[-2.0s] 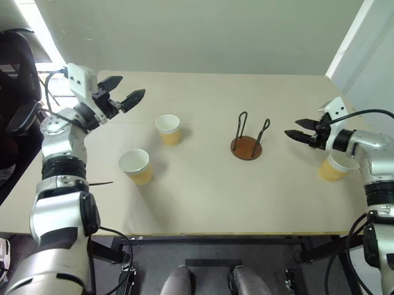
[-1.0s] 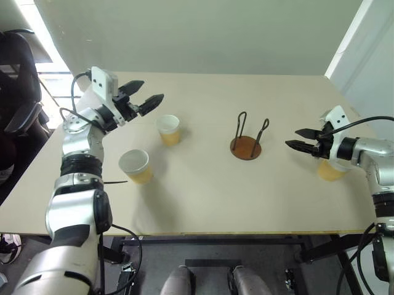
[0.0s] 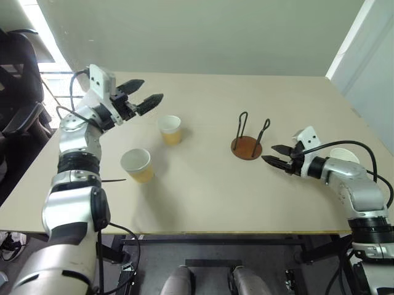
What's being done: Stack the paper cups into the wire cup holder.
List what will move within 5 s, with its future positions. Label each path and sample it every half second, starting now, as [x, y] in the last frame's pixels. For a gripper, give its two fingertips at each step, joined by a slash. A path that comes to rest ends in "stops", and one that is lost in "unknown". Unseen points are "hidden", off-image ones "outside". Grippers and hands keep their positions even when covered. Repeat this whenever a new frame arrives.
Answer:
wire cup holder with wooden base: [249, 138] [249, 138] [249, 138] [249, 138] [249, 138] [249, 139] [246, 142] [237, 152] [233, 163] stops
left gripper: [145, 81]/[164, 94] [166, 109]/[172, 132] [171, 112]/[175, 135] [179, 122]/[179, 146] [183, 121]/[182, 145] [182, 120]/[182, 144] [182, 120]/[182, 143] [178, 120]/[178, 143] [170, 122]/[171, 145] [169, 122]/[171, 146] [173, 122]/[173, 146]
right gripper: [271, 147]/[261, 156] [272, 143]/[262, 152] [268, 141]/[259, 152] [259, 141]/[251, 151] [252, 140]/[243, 149] [247, 143]/[244, 147] [244, 146]/[242, 148] [238, 155]/[236, 159] [236, 165]/[235, 169] [235, 163]/[233, 167] [236, 167]/[235, 171]

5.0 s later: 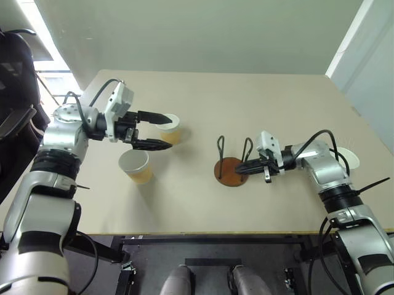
left gripper: [173, 122]/[173, 146] [171, 122]/[171, 145] [173, 121]/[174, 145] [171, 117]/[174, 140] [158, 108]/[165, 128] [155, 107]/[162, 132] [157, 103]/[162, 129] [157, 102]/[159, 128] [162, 107]/[161, 130] [164, 117]/[162, 138] [166, 123]/[165, 140]
right gripper: [236, 167]/[235, 171] [238, 165]/[239, 181] [245, 157]/[245, 179] [265, 146]/[263, 168] [267, 127]/[262, 149] [267, 120]/[264, 143] [266, 118]/[263, 142] [270, 118]/[268, 143] [272, 117]/[269, 142] stops

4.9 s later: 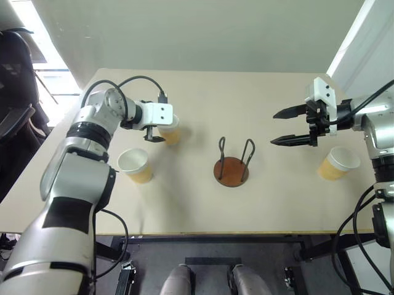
yellow and white paper cup: [169, 130] [169, 130] [169, 130] [171, 121] [174, 112] [187, 99] [225, 98] [236, 101] [236, 113] [243, 119] [238, 131]
yellow and white paper cup: [339, 164] [339, 164] [339, 164] [341, 164] [342, 165] [343, 165] [343, 165] [343, 165] [348, 166] stops
yellow and white paper cup: [137, 167] [137, 167] [137, 167] [138, 166] [138, 165] [139, 165] [139, 165] [139, 165] [144, 164] stops
left gripper: [166, 122]/[166, 140] [166, 126]/[164, 144] [166, 128]/[163, 146] [170, 121]/[168, 135] [174, 115]/[173, 123] [188, 104]/[188, 109] [221, 100]/[223, 108] [232, 102]/[233, 111] [233, 113]/[233, 121] [239, 119]/[239, 127] [234, 130]/[234, 138]
right gripper: [273, 117]/[270, 141] [272, 117]/[270, 142] [273, 118]/[271, 143] [275, 118]/[272, 143] [276, 118]/[274, 143] [280, 119]/[276, 143] [286, 130]/[284, 154] [297, 136]/[299, 163] [305, 118]/[305, 146] [307, 118]/[307, 146] [304, 118]/[303, 145]

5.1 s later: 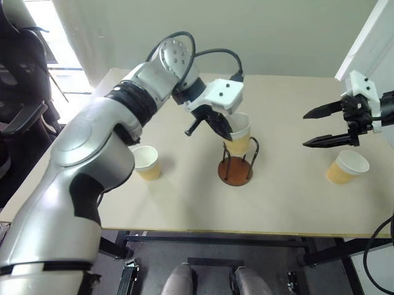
wire cup holder with wooden base: [238, 163] [236, 163] [228, 163] [225, 162] stops
yellow and white paper cup: [236, 133] [238, 139] [230, 144] [226, 155] stops
left gripper: [233, 132]/[232, 140] [233, 137]/[233, 146] [226, 143]/[224, 151] [226, 146]/[219, 153] [239, 103]/[229, 127] [249, 51]/[242, 90] [232, 62]/[231, 94] [236, 63]/[234, 95] [234, 72]/[231, 103] [223, 111]/[216, 140] [222, 114]/[214, 142]
right gripper: [303, 117]/[302, 144] [308, 107]/[305, 131] [310, 104]/[307, 129] [311, 103]/[307, 128] [318, 106]/[312, 131] [330, 117]/[324, 141] [347, 141]/[345, 168] [357, 153]/[359, 180] [357, 157]/[359, 183] [355, 158]/[355, 183] [354, 160]/[355, 183]

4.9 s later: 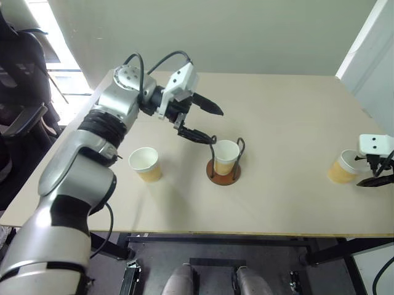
yellow and white paper cup: [348, 167] [348, 165] [347, 163] [315, 144] [288, 127] [263, 113] [237, 120] [232, 129] [229, 138] [226, 143] [224, 151]
left gripper: [223, 114]/[215, 142] [218, 114]/[210, 142] [212, 114]/[205, 142] [196, 118]/[191, 144] [196, 125]/[191, 150] [194, 127]/[190, 151] [196, 128]/[191, 152] [195, 127]/[191, 152] [193, 129]/[190, 153] stops
right gripper: [355, 159]/[356, 184] [353, 163]/[353, 179] [351, 168]/[350, 174] [322, 148]/[320, 156] [297, 130]/[294, 140] [274, 117]/[272, 127] [247, 125]/[245, 135] [243, 133]/[240, 142] [240, 141]/[238, 149] [235, 145]/[238, 152] [231, 129]/[236, 142]

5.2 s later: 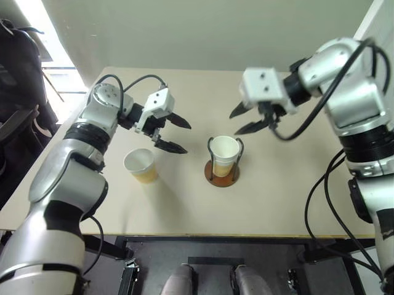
yellow and white paper cup: [140, 166] [140, 166] [140, 166] [140, 166] [140, 166] [140, 166] [140, 166] [140, 166] [140, 166] [148, 155] [161, 138]
left gripper: [191, 128]/[188, 152] [178, 119]/[177, 142] [164, 126]/[160, 151] [151, 136]/[142, 162] [145, 145]/[130, 171] [139, 154]/[118, 179] [137, 162]/[116, 184] [137, 165]/[120, 183] [136, 169]/[129, 177] [144, 159]/[144, 164] [157, 142]/[157, 147]
right gripper: [230, 117]/[235, 134] [263, 100]/[260, 112] [265, 106]/[264, 120] [265, 112]/[267, 128] [269, 113]/[270, 128] [273, 113]/[274, 128] [273, 113]/[275, 129] [271, 114]/[274, 129] stops

